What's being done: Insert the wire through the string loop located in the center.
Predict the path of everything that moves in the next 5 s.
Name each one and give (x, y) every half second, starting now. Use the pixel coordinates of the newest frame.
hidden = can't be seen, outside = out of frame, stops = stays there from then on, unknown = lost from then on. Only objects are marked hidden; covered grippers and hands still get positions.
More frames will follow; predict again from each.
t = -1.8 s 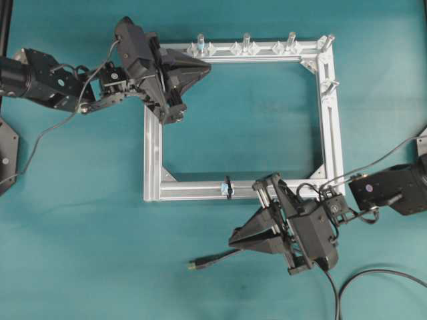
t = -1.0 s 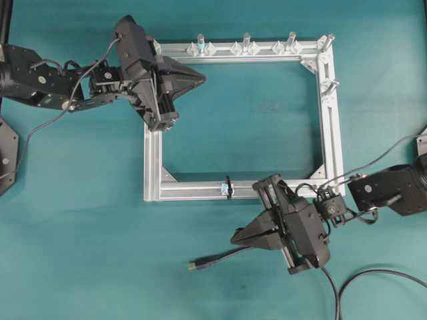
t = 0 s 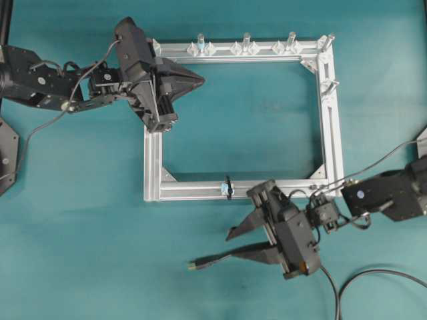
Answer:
black USB wire: (319, 270) (319, 270) (319, 270) (319, 270) (319, 270) (320, 269) (320, 268) (322, 266) (329, 262) (338, 253) (342, 246)
robot's left gripper: (191, 82) (191, 81) (192, 81) (192, 85) (192, 86) (192, 85) (193, 88) (194, 91) (194, 92) stops
robot's right gripper: (242, 246) (237, 253) (234, 254) (236, 253) (236, 253) (238, 252) (239, 252) (240, 251) (255, 245) (272, 220) (290, 192)

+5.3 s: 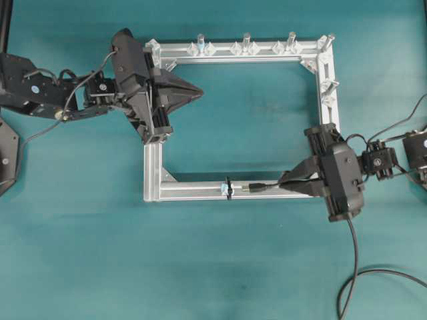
black USB wire: (344, 241) (344, 239) (344, 239) (339, 239) (330, 239) (322, 239) (318, 239) stops
robot's left gripper: (189, 94) (189, 94) (189, 94) (189, 94) (190, 95) (190, 95) (190, 95) (190, 98) (196, 138) (197, 178) (196, 183)
robot's right gripper: (291, 184) (291, 179) (291, 179) (284, 179) (263, 182) (249, 179) (243, 179) stops

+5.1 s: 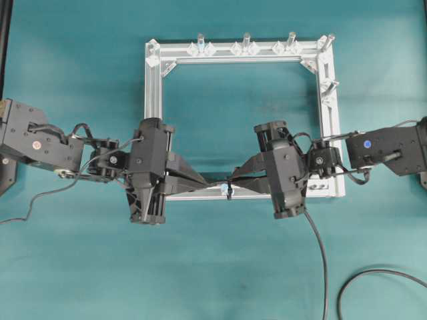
black USB wire: (316, 239) (316, 239) (316, 239) (316, 239) (316, 239) (316, 239) (316, 239) (308, 240) (298, 240) (288, 241) (274, 238)
robot's left gripper: (195, 183) (199, 186) (203, 187) (209, 182) (209, 183) (210, 183) (210, 183) (210, 183) (189, 179) (164, 177) (143, 174)
robot's right gripper: (241, 179) (241, 179) (241, 179) (241, 179) (241, 179) (244, 179) (246, 179) (246, 178) (251, 178) stops

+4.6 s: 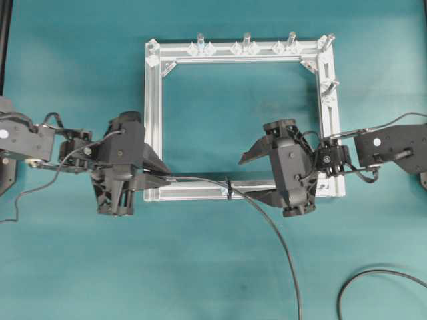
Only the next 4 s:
black USB wire: (285, 241) (272, 238) (264, 236) (261, 236) (263, 238) (270, 241) stops
robot's left gripper: (160, 176) (139, 174) (120, 173) (116, 175) (120, 179) (121, 180) (125, 175) (112, 154) (93, 140)
robot's right gripper: (251, 178) (252, 178) (252, 178) (252, 178) (252, 178) (252, 178) (257, 174) (269, 168) (279, 166)

